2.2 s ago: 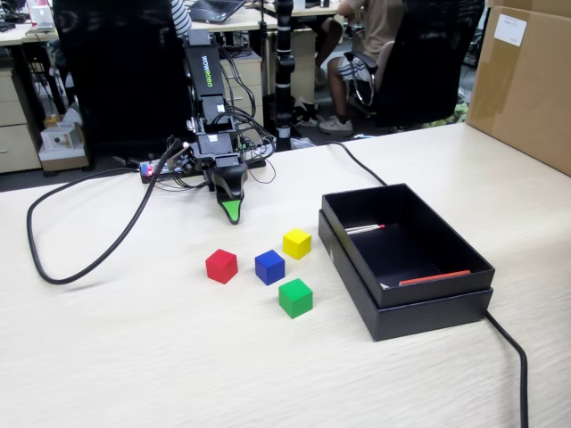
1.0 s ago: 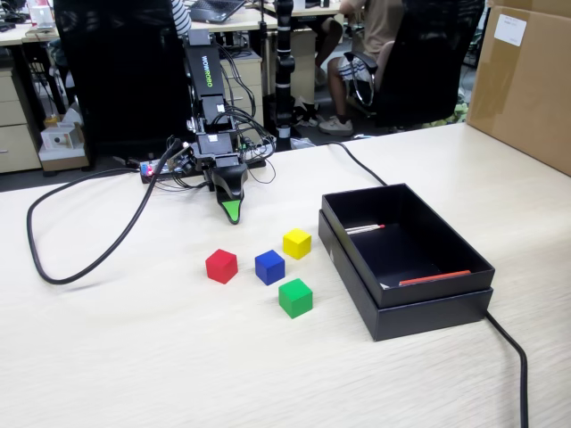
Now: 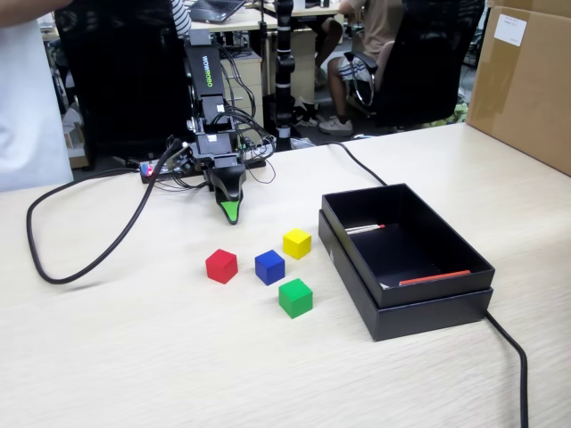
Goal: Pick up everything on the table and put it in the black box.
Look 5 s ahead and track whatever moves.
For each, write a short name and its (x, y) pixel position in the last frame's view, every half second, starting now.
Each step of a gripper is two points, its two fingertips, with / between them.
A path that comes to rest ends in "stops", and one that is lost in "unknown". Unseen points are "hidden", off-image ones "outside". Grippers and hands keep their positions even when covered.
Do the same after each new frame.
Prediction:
red cube: (221, 267) (221, 267) (221, 267) (224, 250) (292, 238) (396, 260) (411, 267) stops
blue cube: (269, 267) (269, 267) (269, 267) (269, 267) (269, 267) (269, 267) (269, 267) (269, 267) (315, 226) (372, 175) (386, 247)
robot gripper: (233, 222)/(234, 224) (224, 220)/(212, 216) (224, 245)/(206, 259) (229, 248)/(213, 265) (275, 217)/(273, 227) (328, 203)/(346, 211) (298, 212)/(319, 223) (274, 251)/(285, 267) (310, 222)/(326, 234) (361, 176)/(385, 182) (368, 224)/(399, 228)

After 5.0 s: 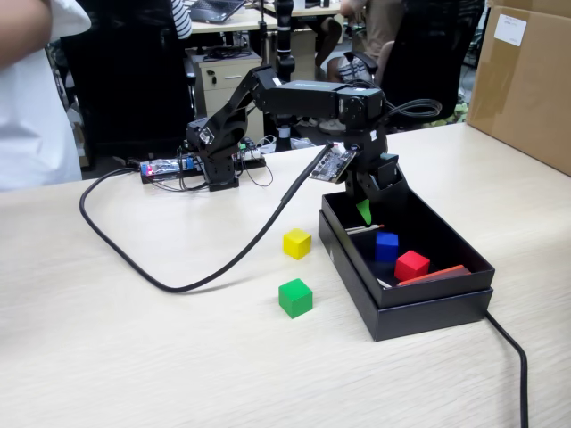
yellow cube: (297, 243) (297, 243) (297, 243) (295, 242) (293, 240) (292, 239) (292, 239) (338, 211) (358, 225) (359, 242) (359, 242)
robot gripper: (368, 224)/(399, 228) (303, 182)/(335, 185) (285, 218)/(312, 239) (283, 211)/(309, 232) (282, 204)/(306, 224) (284, 215)/(301, 234) (287, 236)/(294, 254) (330, 208)/(347, 224) (352, 214)/(373, 225) (317, 216)/(336, 221) (289, 244)/(308, 254)

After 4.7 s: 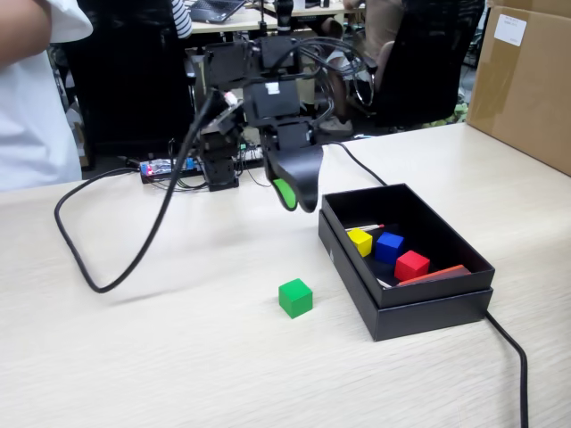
green cube: (295, 298) (295, 298) (320, 262) (360, 202) (375, 220) (377, 227) stops
robot gripper: (291, 210)/(310, 212) (288, 268)/(306, 282) (310, 257)/(331, 273) (349, 200)/(373, 213) (360, 217)/(395, 223) (279, 158)/(297, 148) (253, 168)/(262, 159) (246, 201)/(250, 198) (242, 220)/(243, 222) stops

